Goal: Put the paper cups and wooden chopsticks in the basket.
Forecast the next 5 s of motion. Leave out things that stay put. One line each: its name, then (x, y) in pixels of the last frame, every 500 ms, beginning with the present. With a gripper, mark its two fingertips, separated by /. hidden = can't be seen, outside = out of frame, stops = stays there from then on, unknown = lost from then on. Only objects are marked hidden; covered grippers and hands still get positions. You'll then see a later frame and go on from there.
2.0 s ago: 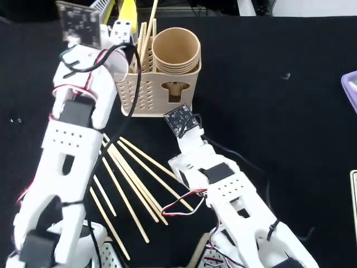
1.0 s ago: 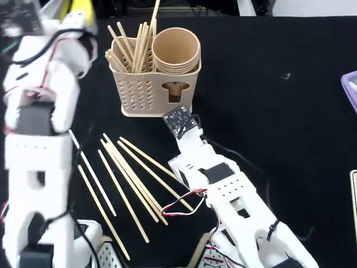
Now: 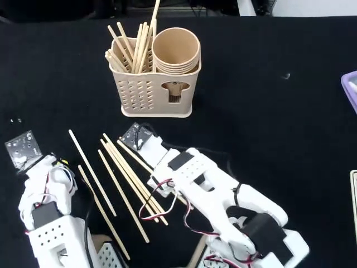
wooden chopstick: (129, 181) (129, 181) (129, 181) (129, 181) (129, 181) (129, 181) (129, 181) (129, 181) (130, 180) (133, 176) (143, 161)
wooden chopstick: (137, 184) (137, 184) (137, 184) (137, 184) (137, 184) (137, 184) (137, 184) (137, 184) (137, 184) (141, 180) (147, 167)
wooden chopstick: (134, 174) (134, 174) (134, 174) (134, 174) (134, 174) (134, 174) (134, 174) (134, 174) (134, 173) (136, 172) (144, 160)
wooden chopstick: (155, 176) (156, 174) (157, 155) (157, 125) (158, 94) (144, 76) (125, 60) (119, 58) (129, 74) stops
wooden chopstick: (160, 166) (160, 166) (160, 148) (161, 118) (161, 88) (148, 71) (131, 57) (125, 56) (133, 70) (132, 72) (132, 73)
right gripper: (157, 184)/(170, 171) (160, 180)/(167, 172) (160, 162)/(167, 155) (160, 134)/(168, 128) (160, 106)/(169, 100) (145, 84)/(155, 79) (127, 63)/(138, 58) (118, 85)/(130, 79) (124, 157)/(138, 148) (135, 174)/(144, 167) (149, 168)/(153, 164)

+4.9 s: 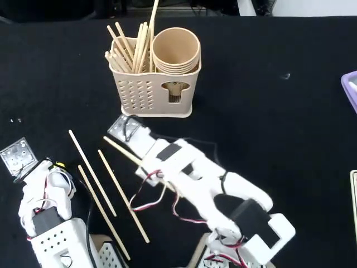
wooden chopstick: (143, 166) (140, 143) (120, 53) (131, 18) (133, 31) (138, 49) (143, 60) stops
wooden chopstick: (144, 165) (140, 141) (121, 50) (132, 16) (134, 29) (136, 48) (133, 60) stops
right gripper: (150, 172)/(153, 168) (145, 151)/(150, 147) (126, 69)/(134, 65) (126, 17)/(134, 13) (126, 23)/(134, 20) (129, 25)/(140, 20) (124, 77)/(141, 70) (122, 175)/(137, 164) (118, 204)/(133, 191) (120, 203)/(131, 194) (126, 196)/(132, 191)

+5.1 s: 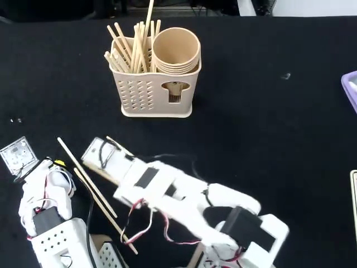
wooden chopstick: (127, 190) (145, 169) (149, 173) (146, 170) (145, 142) (134, 83) (119, 44) (121, 48) (123, 52) (125, 54) (125, 55)
wooden chopstick: (147, 166) (147, 166) (147, 166) (147, 165) (145, 138) (136, 78) (123, 39) (129, 46) (134, 53) (138, 57) (138, 58)
left gripper: (47, 164)/(58, 162) (47, 164)/(58, 162) (47, 164)/(58, 162) (47, 164)/(58, 162) (47, 164)/(58, 162) (47, 164)/(58, 162) (47, 164)/(59, 163) (47, 164)/(59, 163) (47, 164)/(59, 163) (35, 159)/(47, 155) (42, 157)/(55, 151)
right gripper: (128, 193)/(133, 189) (146, 173)/(151, 169) (148, 179)/(157, 167) (148, 174)/(153, 168) (146, 148)/(153, 142) (133, 89)/(143, 82) (111, 40)/(125, 32) (115, 30)/(134, 23) (120, 21)/(143, 14) (154, 74)/(178, 66) (168, 136)/(187, 128)

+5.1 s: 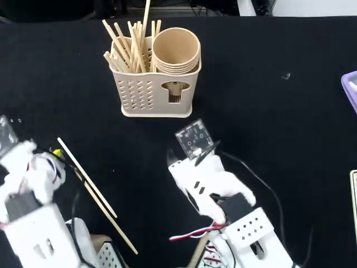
wooden chopstick: (88, 178) (88, 178) (88, 178) (86, 177) (79, 130) (72, 73) (64, 15) (106, 10) (126, 24) (126, 37) (123, 39)
wooden chopstick: (105, 211) (105, 211) (105, 211) (103, 211) (96, 161) (88, 100) (81, 38) (115, 25) (129, 39) (132, 50) (133, 51)
left gripper: (45, 157)/(58, 151) (83, 168)/(74, 182) (96, 178)/(82, 191) (93, 181)/(86, 187) (81, 133)/(80, 136) (66, 72)/(71, 74) (52, 12)/(62, 12) (99, 0)/(108, 0) (121, 6)/(128, 5) (119, 28)/(127, 27) (118, 37)/(125, 35)

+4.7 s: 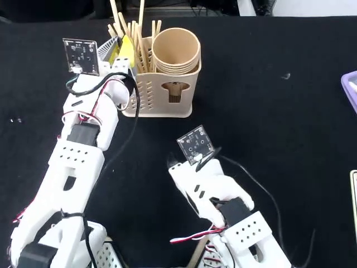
wooden chopstick: (124, 40) (123, 38) (131, 53) (133, 58) stops
left gripper: (118, 36)/(126, 35) (118, 37)/(125, 35) (118, 27)/(137, 23) (82, 79)/(94, 76) (73, 132)/(85, 131) (78, 167)/(91, 167) (84, 177)/(98, 178) (84, 180)/(97, 181) (82, 180)/(94, 181) stops
right gripper: (170, 153)/(189, 145) (170, 152)/(189, 145) (169, 150)/(188, 144) (169, 148)/(185, 143) (178, 152)/(191, 147) (197, 160)/(209, 155) (217, 168)/(228, 166) (219, 175)/(230, 173) (220, 181)/(231, 179) stops

